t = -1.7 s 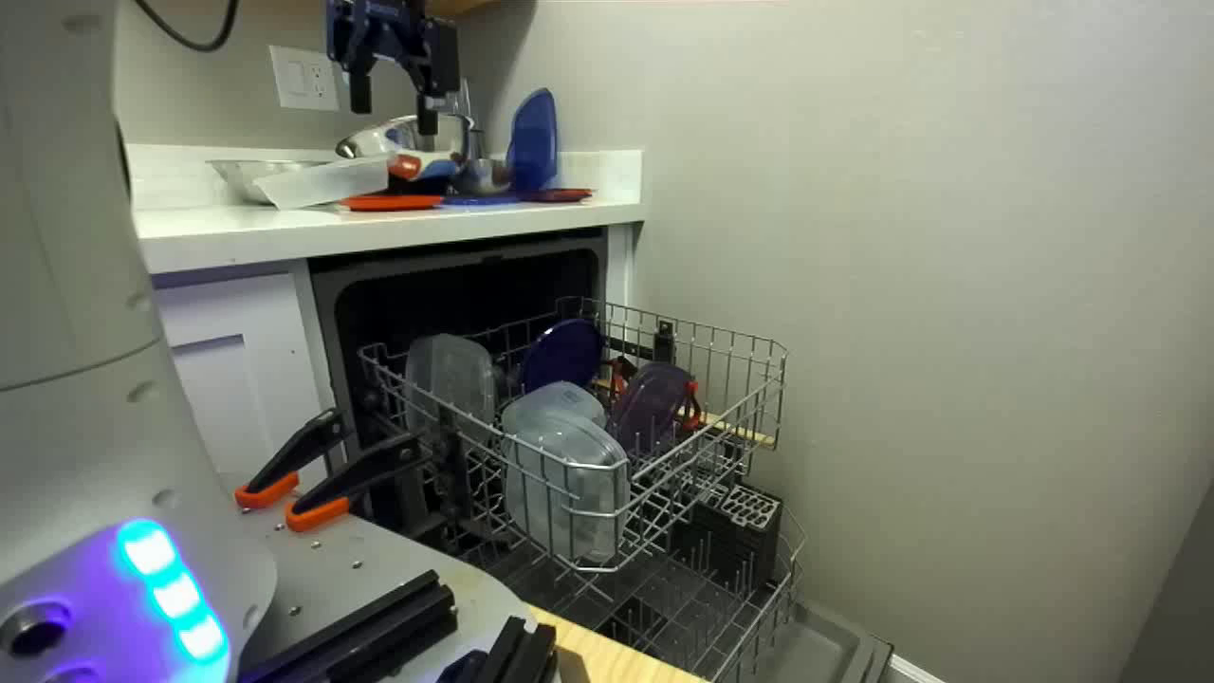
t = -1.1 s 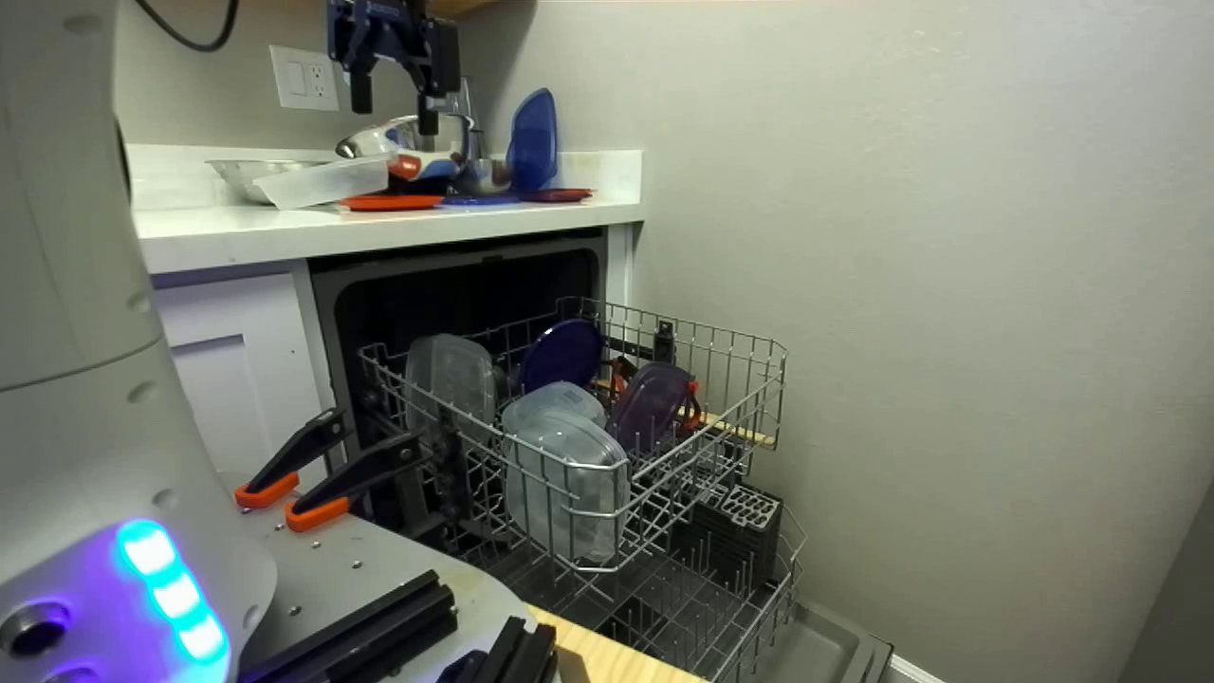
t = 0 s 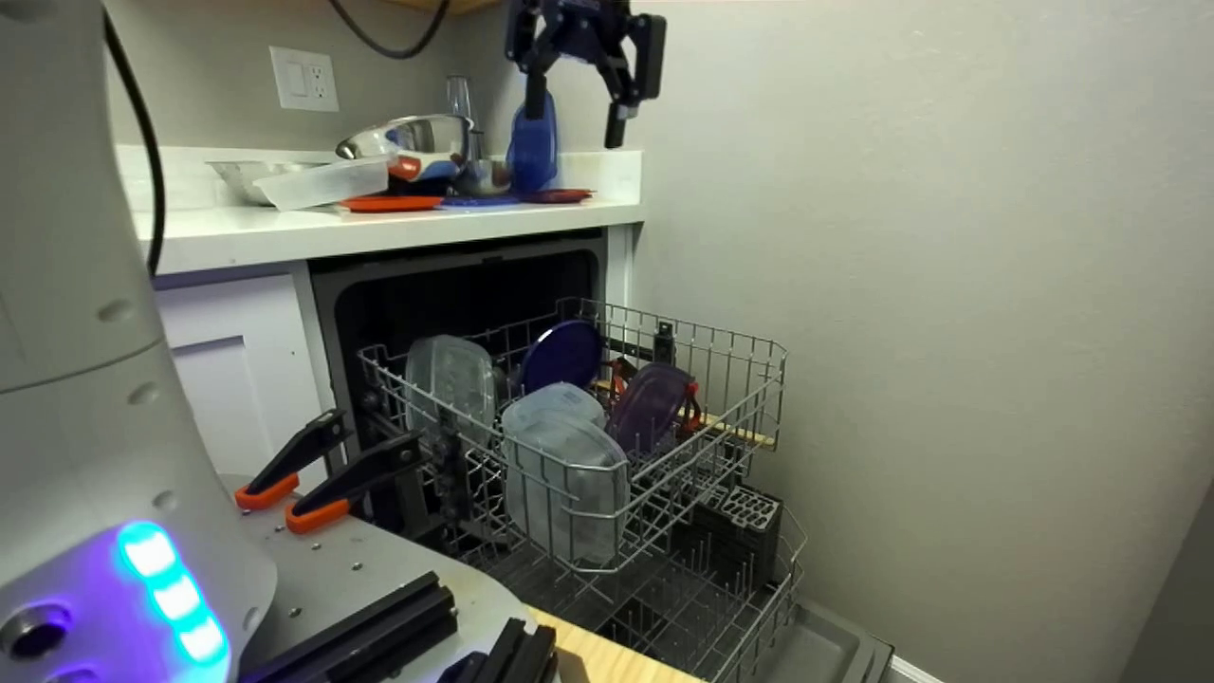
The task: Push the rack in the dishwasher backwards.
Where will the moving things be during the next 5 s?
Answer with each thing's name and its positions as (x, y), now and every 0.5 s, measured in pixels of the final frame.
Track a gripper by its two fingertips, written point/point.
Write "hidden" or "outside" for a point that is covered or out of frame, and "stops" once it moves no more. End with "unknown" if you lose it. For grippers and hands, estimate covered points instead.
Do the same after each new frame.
gripper: (615, 147)/(543, 122) (763, 190)/(677, 162) (798, 290)/(719, 261) (821, 360)/(743, 329) (832, 372)/(755, 339) (829, 372)/(752, 338) (823, 374)/(750, 341) (820, 405)/(755, 374) (823, 432)/(762, 403) (806, 442)/(749, 415) (808, 436)/(751, 412)

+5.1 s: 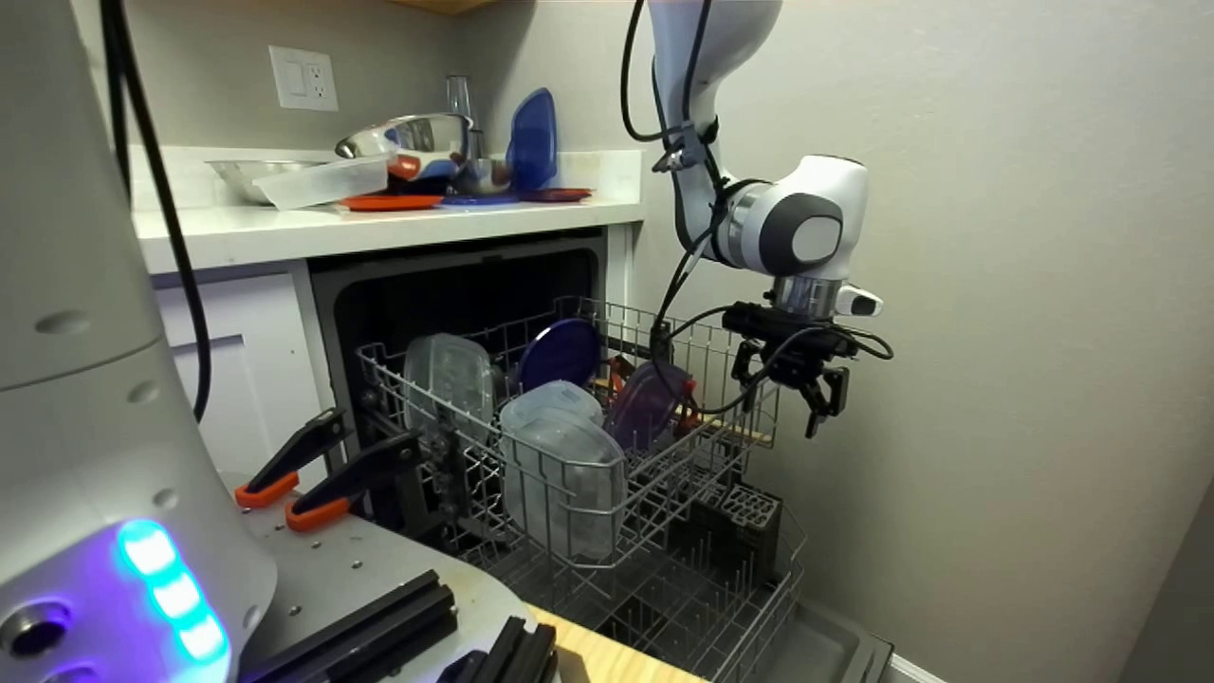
gray wire dishwasher rack with dishes: (571, 419) (566, 418) (542, 409) (504, 393) (477, 381) stops
gripper: (807, 435)/(750, 412) (802, 431)/(745, 409) (765, 416)/(712, 398) (682, 389)/(638, 375) (618, 363)/(576, 353) (619, 353)/(578, 341) (640, 357)/(599, 345) (620, 359)/(579, 347) (575, 342)/(537, 329) (594, 345)/(556, 331) (638, 324)/(598, 308)

